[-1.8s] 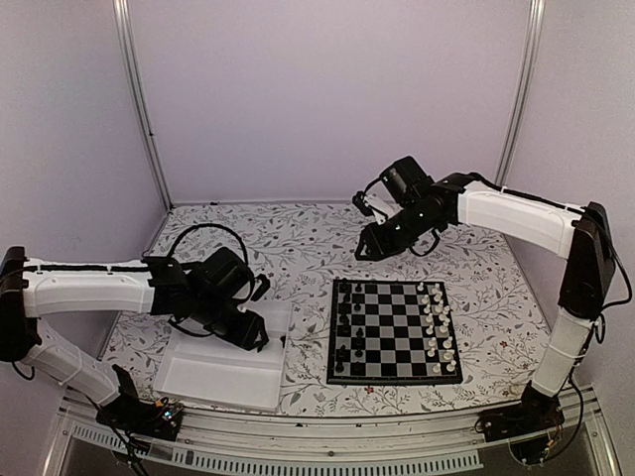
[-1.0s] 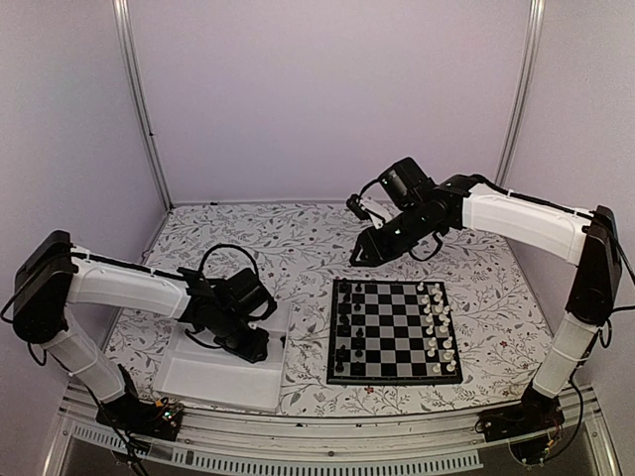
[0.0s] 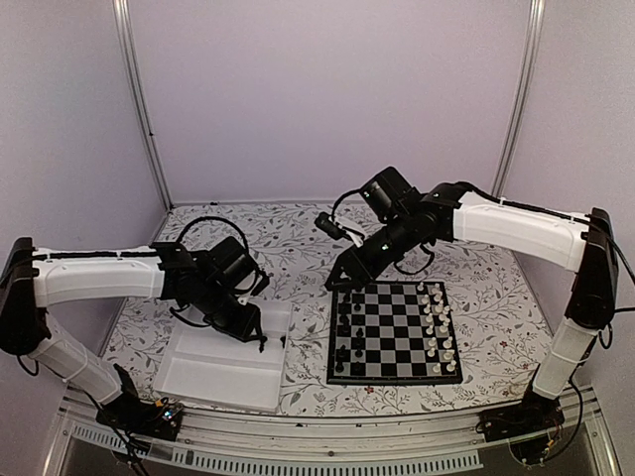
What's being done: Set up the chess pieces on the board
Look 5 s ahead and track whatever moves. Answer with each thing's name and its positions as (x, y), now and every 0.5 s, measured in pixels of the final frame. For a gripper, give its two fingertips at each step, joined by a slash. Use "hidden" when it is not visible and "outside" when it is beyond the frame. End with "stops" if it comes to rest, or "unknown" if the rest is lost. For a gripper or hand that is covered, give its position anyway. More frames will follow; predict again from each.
white plastic tray: (225, 352) (225, 352) (225, 349) (224, 348) (224, 348) (224, 348) (224, 348) (222, 348) (219, 347) (217, 347) (213, 347)
black chess piece: (262, 344) (263, 345) (260, 342) (269, 332) (287, 324) (295, 335) (295, 346) (296, 355) stops
robot's left gripper: (249, 333)/(260, 337) (254, 338)/(267, 341) (262, 338)/(269, 339) (259, 318)/(265, 318) (290, 321)/(294, 322) (300, 333)/(305, 333) (302, 349)/(307, 349) (296, 354)/(307, 356) (284, 345)/(297, 351) (291, 352)/(303, 359) (290, 360)/(297, 365)
robot's right gripper: (328, 287)/(335, 282) (332, 294)/(339, 289) (334, 294)/(341, 289) (327, 292)/(334, 287) (315, 302)/(320, 292) (330, 322)/(334, 312) (342, 329)/(346, 319) (345, 331)/(349, 320) (338, 328)/(342, 317) (336, 327)/(341, 316) (342, 333)/(346, 323)

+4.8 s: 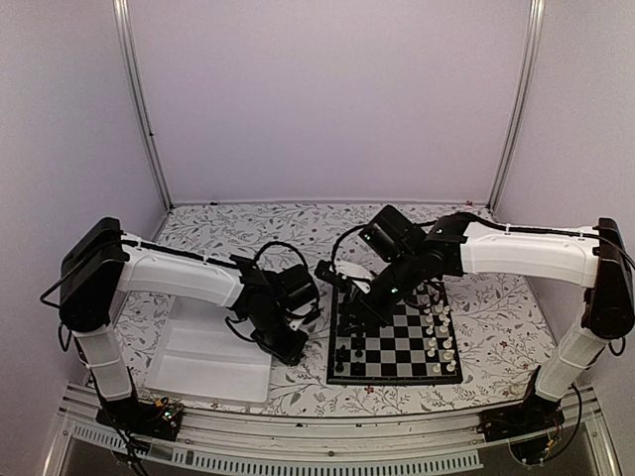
black chess piece: (296, 359) hidden hidden (319, 320) (322, 317) (323, 315) (329, 297) (333, 285) (334, 279) (338, 276) (360, 270)
robot's left gripper: (289, 358)/(297, 363) (293, 362)/(296, 363) (299, 354)/(301, 356) (317, 327)/(318, 329) (319, 325)/(321, 327) (320, 320)/(322, 322) (307, 289)/(317, 301) (314, 270)/(326, 285) (325, 279)/(334, 290) (337, 278)/(340, 282) (358, 267)/(360, 270)
robot's right gripper: (340, 332)/(345, 321) (343, 335)/(348, 325) (343, 335)/(348, 325) (331, 309)/(338, 305) (323, 312)/(328, 310) (323, 314)/(326, 313) (339, 299)/(340, 301) (339, 271)/(339, 275) (340, 270)/(340, 274) (341, 272)/(341, 276) (377, 239)/(379, 249)

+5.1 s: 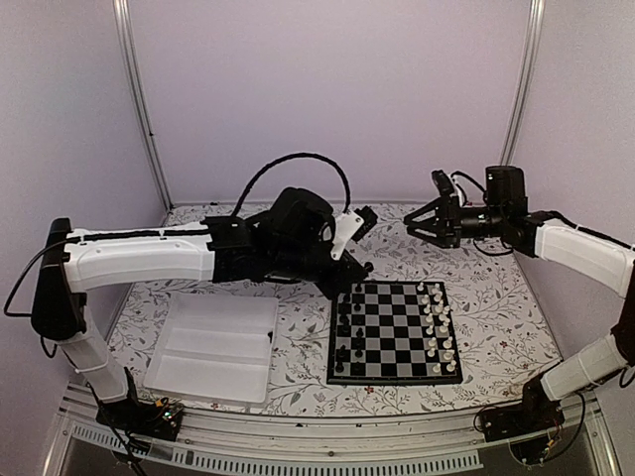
black chess piece: (366, 269) (375, 299) (384, 330) (392, 355) (393, 356) (393, 356) (392, 355) (388, 348) (372, 319) (362, 297) (359, 297)
robot's left gripper: (362, 273)/(364, 275) (386, 327)/(388, 329) (385, 360)/(389, 363) (388, 358)/(392, 361) (346, 299)/(356, 306) (310, 258)/(322, 263) (303, 263)/(316, 268) (302, 264)/(315, 269) (289, 258)/(301, 262) (280, 263)/(293, 267) (278, 264)/(290, 268)
robot's right gripper: (406, 220)/(409, 230) (438, 234)/(450, 240) (443, 244)/(457, 249) (444, 250)/(458, 255) (435, 286)/(445, 286) (395, 335)/(407, 328) (392, 359)/(406, 350) (389, 349)/(391, 347) (370, 311)/(372, 310) (364, 288)/(366, 287) (361, 289)/(363, 288)

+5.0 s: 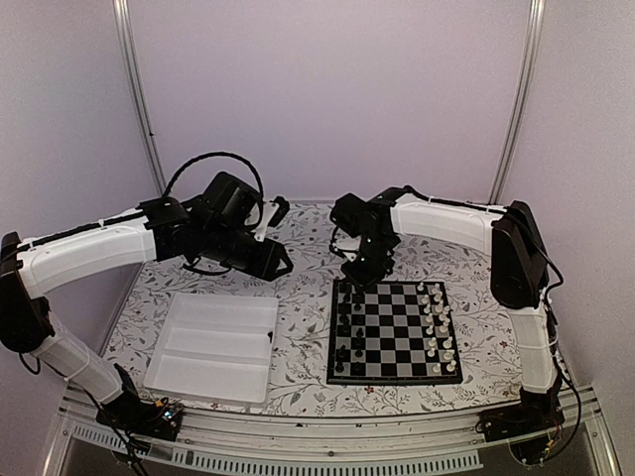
robot's left gripper: (278, 264)/(290, 268) (278, 265)/(290, 269) (279, 268)/(292, 272) (249, 309)/(262, 312) (250, 328)/(262, 329) (256, 335)/(267, 335) (256, 333)/(262, 334) (251, 335)/(253, 335) (250, 332)/(252, 332) (246, 330)/(254, 331) (245, 329)/(254, 331)
robot's right gripper: (361, 289)/(363, 288) (361, 290)/(363, 289) (356, 293)/(363, 289) (359, 277)/(368, 272) (369, 284)/(379, 278) (374, 286)/(384, 281) (376, 291)/(386, 286) (368, 289)/(378, 284) (361, 287)/(372, 281) (349, 287)/(359, 282) (352, 285)/(359, 281)

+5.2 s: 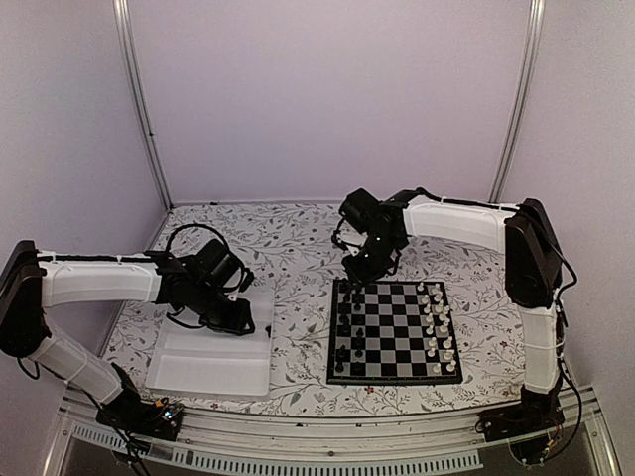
black chess piece: (359, 297) (359, 297) (359, 297) (365, 278) (357, 294) (346, 322) (343, 330) (342, 337) stops
robot's left gripper: (245, 329)/(254, 331) (245, 328)/(254, 330) (247, 326)/(257, 327) (248, 326)/(258, 327) (249, 324)/(259, 325) (249, 324)/(258, 325) (249, 323)/(258, 324) (249, 323)/(258, 324) (248, 322)/(258, 323) (249, 327)/(260, 328) (253, 317)/(264, 318)
robot's right gripper: (352, 286)/(359, 283) (355, 291)/(361, 288) (358, 288)/(361, 287) (365, 278)/(367, 277) (346, 309)/(348, 308) (342, 324)/(344, 322) (342, 329)/(344, 327) (341, 331)/(343, 329) (341, 336)/(344, 333) (333, 324)/(341, 317) (323, 303)/(333, 296)

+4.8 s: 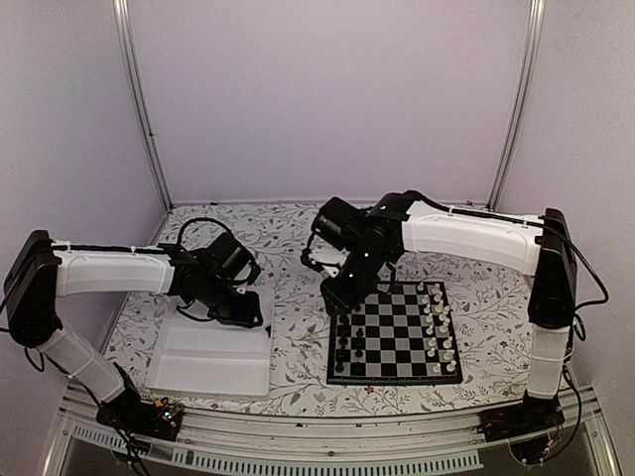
white plastic tray: (212, 341) (212, 341) (212, 341) (214, 340) (216, 338) (220, 336) (223, 335) (226, 333) stops
small black chess pawn: (268, 330) (268, 330) (268, 330) (268, 328) (268, 325) (271, 323) (274, 321) hidden hidden (274, 325) (288, 328)
robot's left gripper: (251, 322)/(262, 323) (252, 318)/(263, 319) (246, 317)/(257, 318) (250, 323)/(261, 323) (264, 325)/(274, 325) (264, 324)/(272, 324) (259, 323)/(268, 322) (276, 318)/(283, 318) (266, 329)/(270, 330) (266, 320)/(269, 321) (283, 330)/(286, 331)
robot's right gripper: (330, 312)/(341, 304) (314, 291)/(325, 283) (317, 273)/(330, 265) (332, 267)/(347, 259) (346, 274)/(362, 267) (352, 280)/(368, 274) (356, 285)/(372, 279) (362, 288)/(378, 282) (361, 286)/(377, 281) (353, 282)/(368, 277) (328, 324)/(338, 316)

